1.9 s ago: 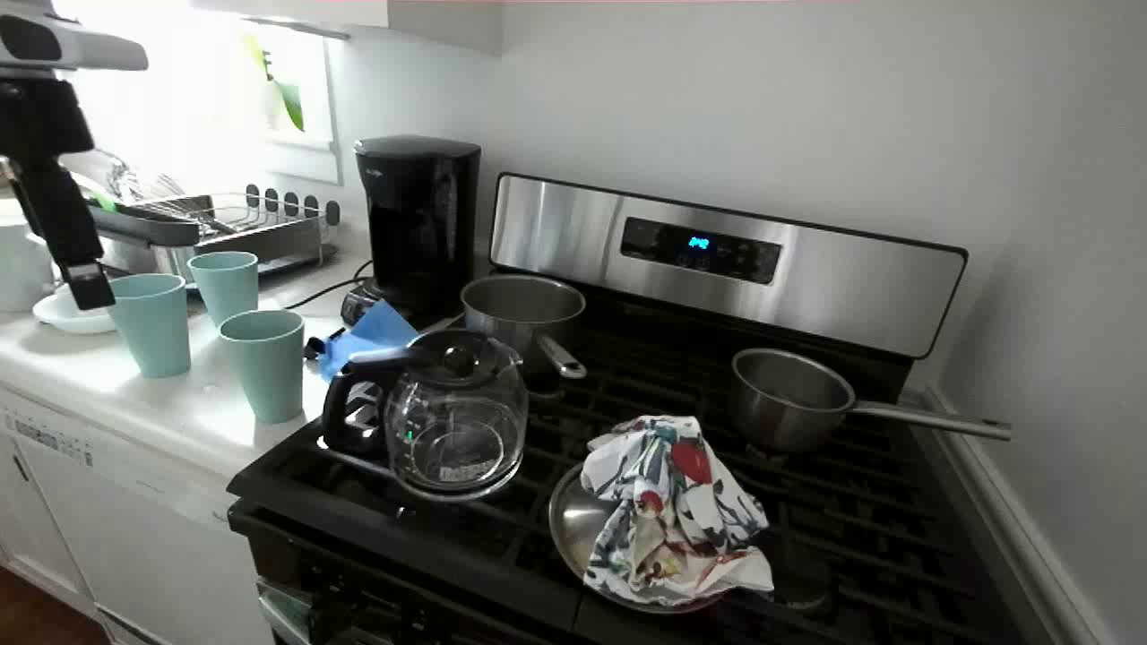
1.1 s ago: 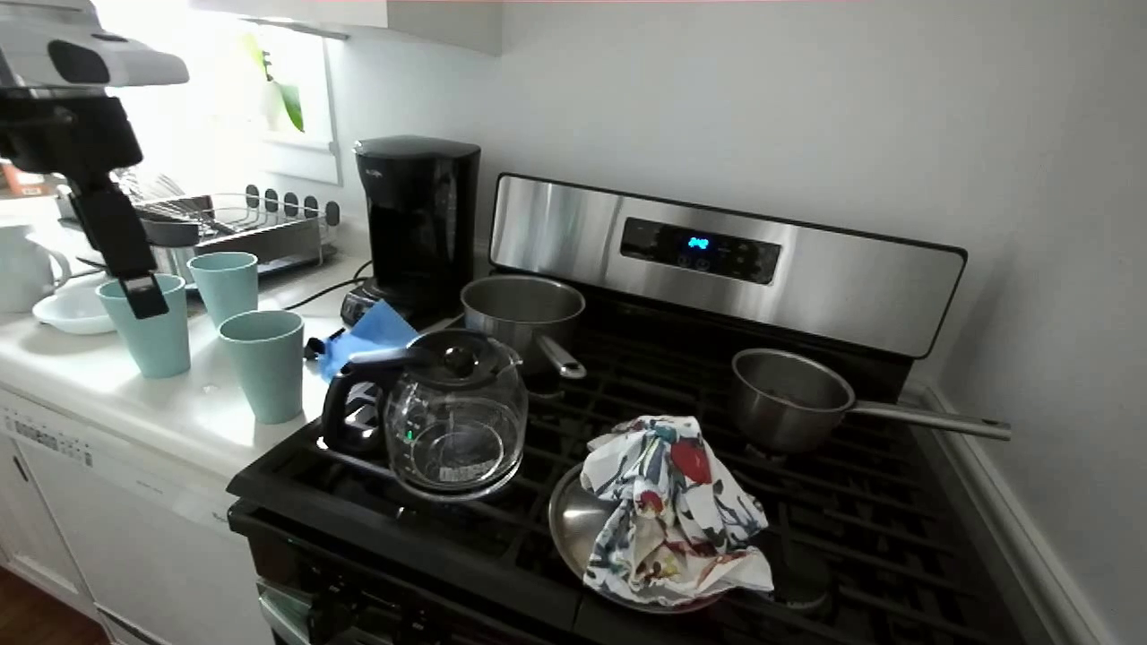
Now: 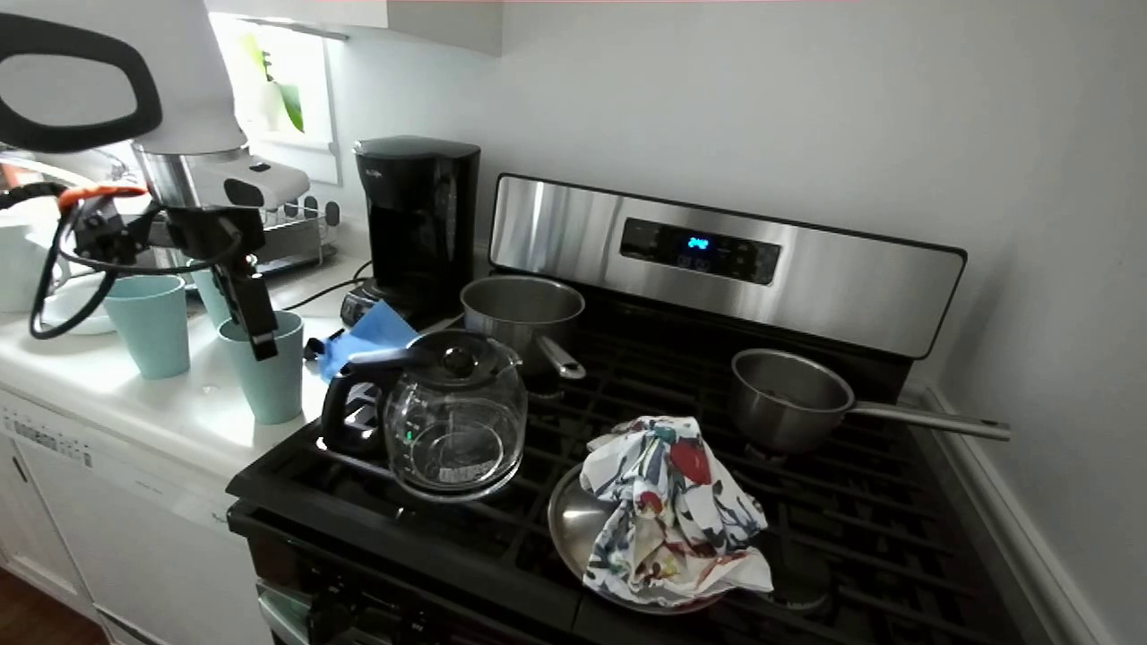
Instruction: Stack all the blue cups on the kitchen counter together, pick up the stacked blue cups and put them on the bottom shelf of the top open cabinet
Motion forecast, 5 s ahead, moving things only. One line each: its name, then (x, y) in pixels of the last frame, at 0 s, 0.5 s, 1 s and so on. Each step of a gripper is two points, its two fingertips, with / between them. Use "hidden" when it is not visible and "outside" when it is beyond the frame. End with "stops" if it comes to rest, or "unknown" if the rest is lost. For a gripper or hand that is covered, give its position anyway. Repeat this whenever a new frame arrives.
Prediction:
light blue cup: (265, 366) (264, 365) (251, 362) (217, 313) (154, 228) (130, 218) (124, 240) (133, 271) (143, 303) (147, 317) (151, 314)
gripper: (269, 359)/(247, 326) (270, 379)/(258, 360) (259, 368)/(258, 366) (234, 314)/(232, 312) (178, 218)/(175, 217) (161, 212)/(157, 211) (158, 235)/(154, 234) (166, 262)/(150, 258) (185, 279)/(131, 266) (198, 304)/(151, 293) (188, 307)/(178, 305)

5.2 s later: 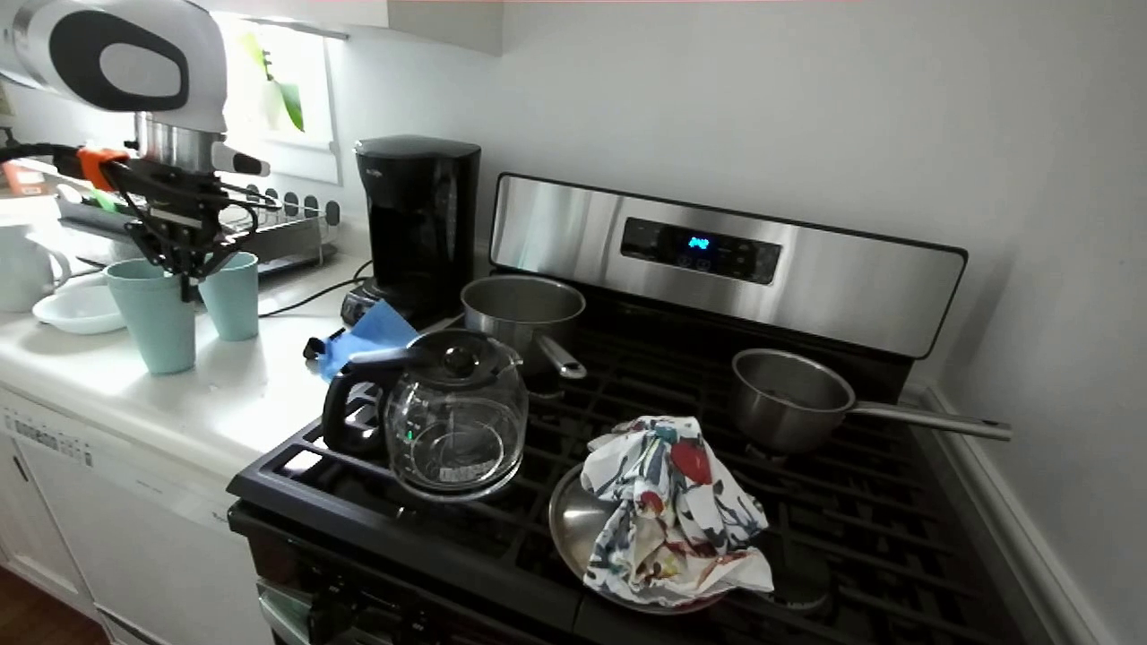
light blue cup: (154, 312) (148, 274) (149, 209) (158, 179) (170, 189) (178, 192) (191, 200) (198, 219) (200, 243) (209, 263) (216, 282)
light blue cup: (158, 319) (152, 281) (154, 217) (163, 187) (175, 196) (182, 199) (194, 207) (201, 226) (204, 250) (213, 270) (217, 289)
gripper: (189, 303)/(185, 302) (183, 266)/(178, 265) (185, 190)/(179, 189) (194, 169)/(189, 168) (204, 184)/(199, 183) (204, 186)/(200, 185) (224, 190)/(219, 189) (229, 211)/(225, 210) (232, 238)/(227, 237) (242, 247)/(237, 246) (254, 251)/(225, 247)

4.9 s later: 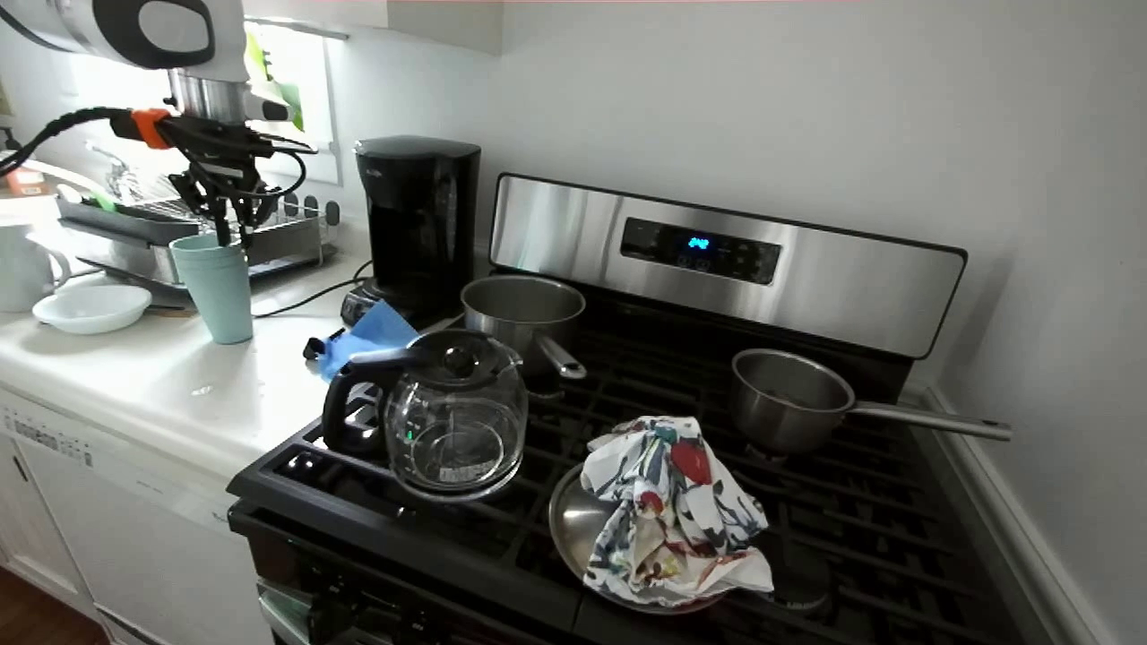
light blue cup: (215, 281) (217, 283) (217, 283) (223, 283) (228, 281) (209, 242) (170, 143) (155, 83) (170, 32) hidden hidden
light blue cup: (217, 288) (219, 290) (219, 290) (224, 290) (229, 288) (213, 250) (174, 152) (159, 92) (176, 43) hidden hidden
light blue cup: (220, 296) (222, 296) (222, 296) (228, 296) (233, 296) (214, 257) (177, 159) (165, 101) (181, 52) (220, 2) hidden
gripper: (248, 249)/(228, 247) (278, 254)/(229, 246) (280, 278)/(227, 265) (264, 293)/(239, 287) (259, 287)/(254, 286) (243, 249)/(237, 247) (210, 149)/(203, 147) (200, 101)/(192, 100) (211, 30)/(203, 29) outside outside

